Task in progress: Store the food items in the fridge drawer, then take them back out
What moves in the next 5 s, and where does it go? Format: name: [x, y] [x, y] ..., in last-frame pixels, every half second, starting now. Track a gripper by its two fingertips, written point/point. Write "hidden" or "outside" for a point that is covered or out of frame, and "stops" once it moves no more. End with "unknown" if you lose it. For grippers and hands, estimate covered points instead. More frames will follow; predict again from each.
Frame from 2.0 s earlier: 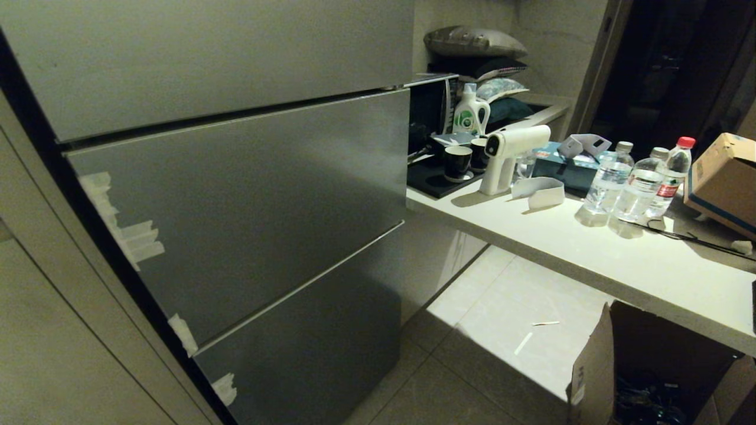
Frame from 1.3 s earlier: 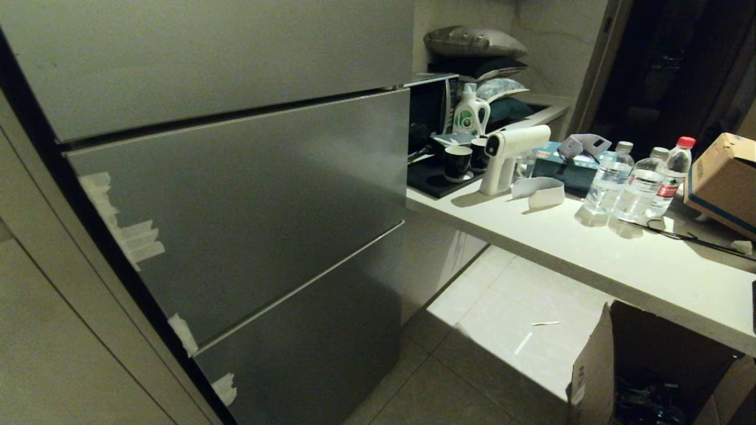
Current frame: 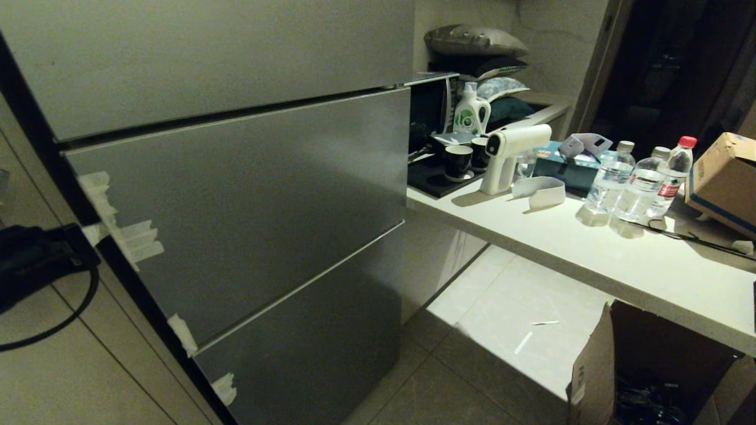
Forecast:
grey fridge door: [260, 204] [262, 206] [263, 208] [268, 212] [284, 225] [346, 238] [496, 250] [521, 223] [546, 196] [551, 202] [552, 204]
left gripper: [111, 229]/[108, 224] [115, 234]/[112, 229] [119, 239]/[116, 234] [130, 248]/[127, 243] [168, 271]/[163, 264] [183, 299]/[177, 291] [152, 340]/[144, 329] outside outside outside outside

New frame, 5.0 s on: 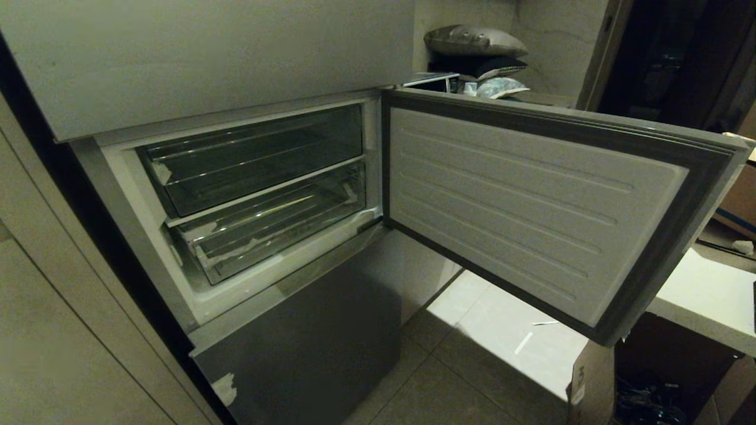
grey fridge door: [552, 204] [552, 204] [552, 204] [572, 209] [634, 222] [712, 237] [755, 255] hidden hidden hidden hidden
clear plastic fridge drawer: [270, 220] [270, 220] [270, 220] [291, 217] [352, 211] [447, 209] [566, 222] [647, 241] stops
right gripper: outside outside outside outside outside outside outside outside outside [664, 290]/[689, 287] [576, 249]/[613, 247]

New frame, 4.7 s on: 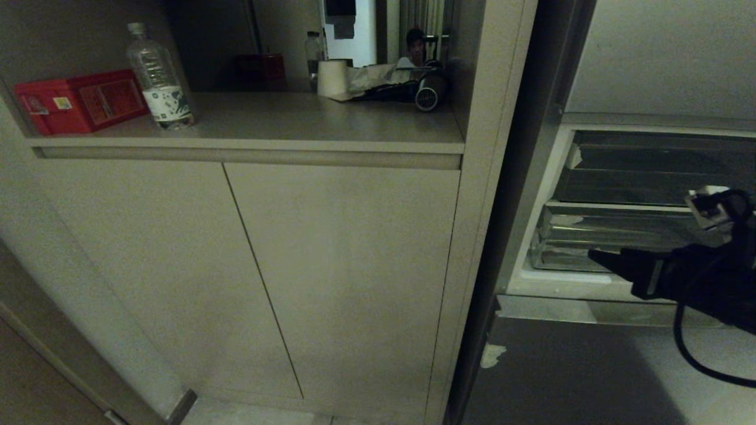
clear plastic fridge drawer: [647, 241] [647, 241] [647, 241] [647, 241] [647, 241] [647, 241] [647, 241] [650, 243] [657, 249] [663, 255] [667, 258]
right gripper: [588, 253]/[622, 250] [565, 246]/[605, 245] [544, 240]/[590, 240] [539, 241]/[585, 240] [535, 234]/[582, 233] [534, 231]/[581, 231] [534, 231]/[568, 231] [538, 237]/[556, 236] [547, 248]/[562, 247] [556, 258]/[567, 257] [566, 274]/[589, 273]

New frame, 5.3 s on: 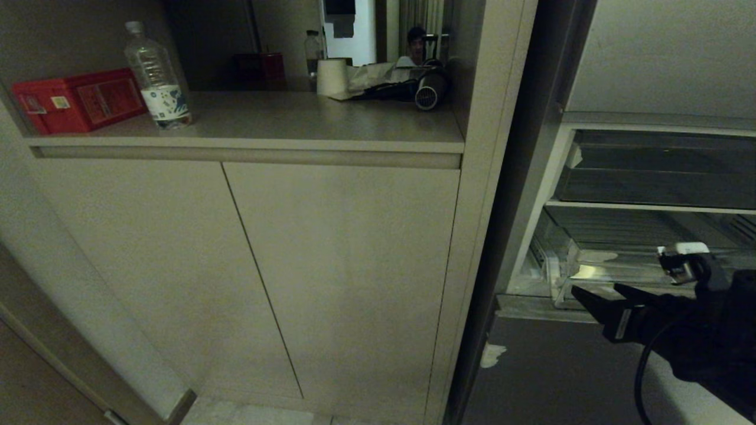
clear plastic fridge drawer: [669, 260] [669, 260] [669, 260] [669, 260] [670, 261] [681, 269] [690, 277] [698, 284] [705, 290] [709, 294] [710, 295]
right gripper: [573, 288]/[614, 286] [628, 247]/[657, 245] [656, 225]/[675, 223] [642, 232]/[656, 230] [627, 238]/[637, 236] [658, 256]/[667, 253] [687, 268]/[696, 265] [713, 281]/[723, 278] [731, 298]/[741, 294] [741, 295]/[750, 291] [729, 265]/[739, 263]

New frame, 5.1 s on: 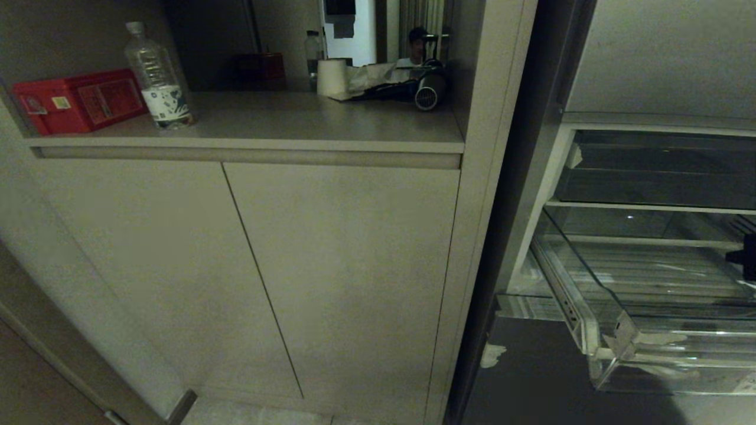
grey fridge door: hidden hidden hidden hidden hidden hidden hidden [755, 248] [708, 236] [607, 214] [551, 203]
clear plastic fridge drawer: [710, 295] [710, 295] [710, 295] [710, 295] [710, 295] [710, 295] [701, 292] [610, 271] [479, 251] [360, 251] [309, 256]

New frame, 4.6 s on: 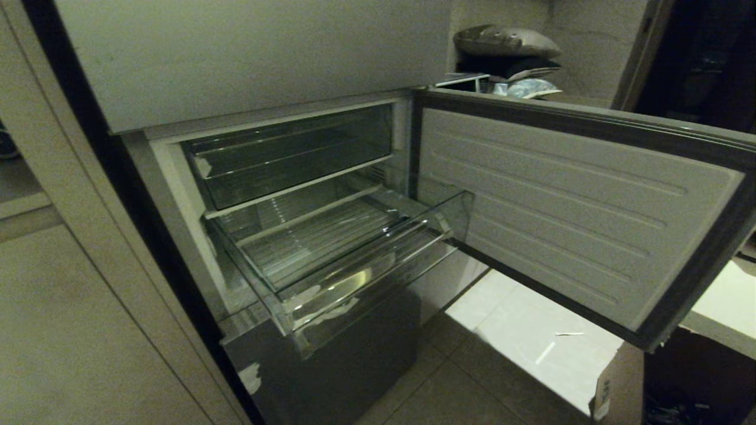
grey fridge door: [582, 209] [546, 202] stops
clear plastic fridge drawer: [337, 253] [305, 256] stops

